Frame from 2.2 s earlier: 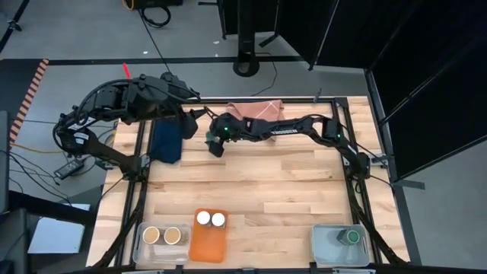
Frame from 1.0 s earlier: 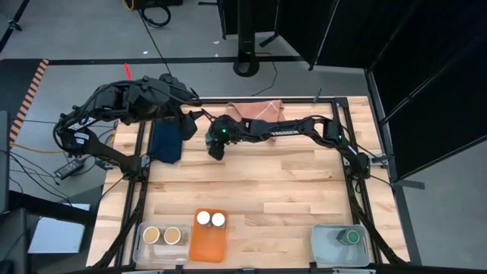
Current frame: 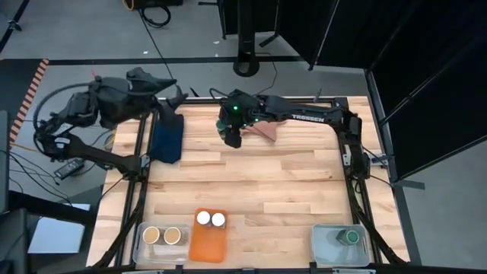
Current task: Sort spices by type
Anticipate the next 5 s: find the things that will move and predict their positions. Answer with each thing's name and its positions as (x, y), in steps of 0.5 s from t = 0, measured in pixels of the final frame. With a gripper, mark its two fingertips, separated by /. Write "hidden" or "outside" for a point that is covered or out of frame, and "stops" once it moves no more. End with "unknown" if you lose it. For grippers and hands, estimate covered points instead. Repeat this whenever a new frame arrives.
green-lidded spice jar: (222, 130) (244, 134) (272, 142) (292, 151) (308, 173) (317, 207) (324, 225) (328, 228) (325, 227) (322, 227) (320, 227)
robot's left gripper: (178, 80)/(188, 93) (177, 94)/(186, 106) (178, 95)/(188, 107) (179, 95)/(188, 107) (187, 98)/(196, 110) (192, 96)/(202, 108) (197, 98)/(207, 109) (202, 100)/(212, 111) (204, 101)/(214, 112) (207, 102)/(217, 113) (211, 103)/(221, 114)
robot's right gripper: (220, 133)/(222, 124) (243, 137)/(243, 127) (268, 146)/(269, 136) (288, 152)/(290, 142) (304, 175)/(306, 166) (314, 210)/(316, 200) (322, 226)/(325, 216) (325, 229)/(330, 221) (322, 227)/(328, 219) (320, 231)/(324, 221) (318, 230)/(323, 221)

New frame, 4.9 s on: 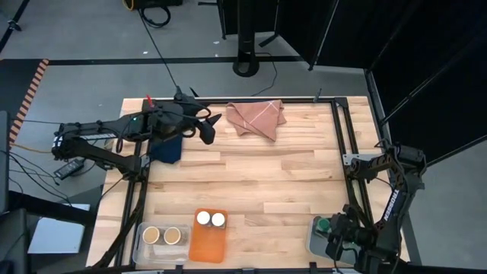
robot's left gripper: (211, 103)/(221, 114) (211, 103)/(222, 114) (211, 103)/(221, 114) (211, 103)/(221, 114) (211, 103)/(221, 114) (211, 103)/(222, 114) (213, 101)/(223, 111) (228, 114)/(229, 129) (200, 115)/(190, 134) (173, 109)/(165, 128) (156, 110)/(149, 129)
robot's right gripper: (319, 230)/(323, 221) (317, 229)/(321, 219) (317, 229)/(322, 220) (317, 231)/(322, 221) (318, 234)/(324, 222) (318, 233)/(324, 221) (317, 224)/(324, 211) (301, 192)/(308, 176) (323, 140)/(330, 124) (342, 147)/(340, 128) (364, 139)/(357, 121)

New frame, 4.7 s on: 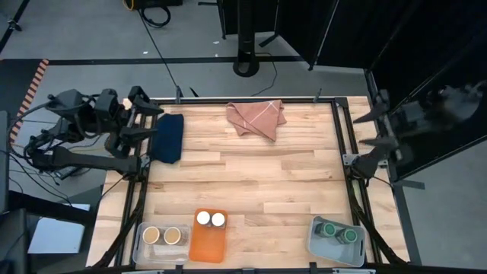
robot's left gripper: (166, 111)/(159, 131) (153, 110)/(149, 127) (145, 117)/(141, 131) (163, 124)/(160, 136) (173, 133)/(167, 144) (177, 138)/(171, 149) (177, 138)/(171, 149) (177, 142)/(171, 153) stops
robot's right gripper: (356, 146)/(350, 127) (364, 139)/(356, 122) (364, 140)/(356, 125) (357, 145)/(348, 131) (354, 150)/(345, 136) (343, 159)/(335, 145) (356, 164)/(346, 148) (356, 170)/(344, 156) (342, 163)/(334, 149) (330, 163)/(323, 150) (317, 165)/(312, 153)

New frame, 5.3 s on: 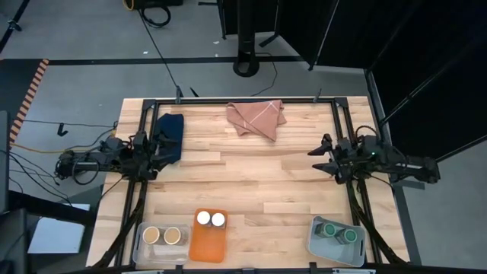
robot's left gripper: (181, 144)/(176, 157) (182, 140)/(182, 153) (189, 151)/(186, 165) stops
robot's right gripper: (312, 166)/(307, 154) (308, 160)/(304, 149) (310, 156)/(306, 145) stops

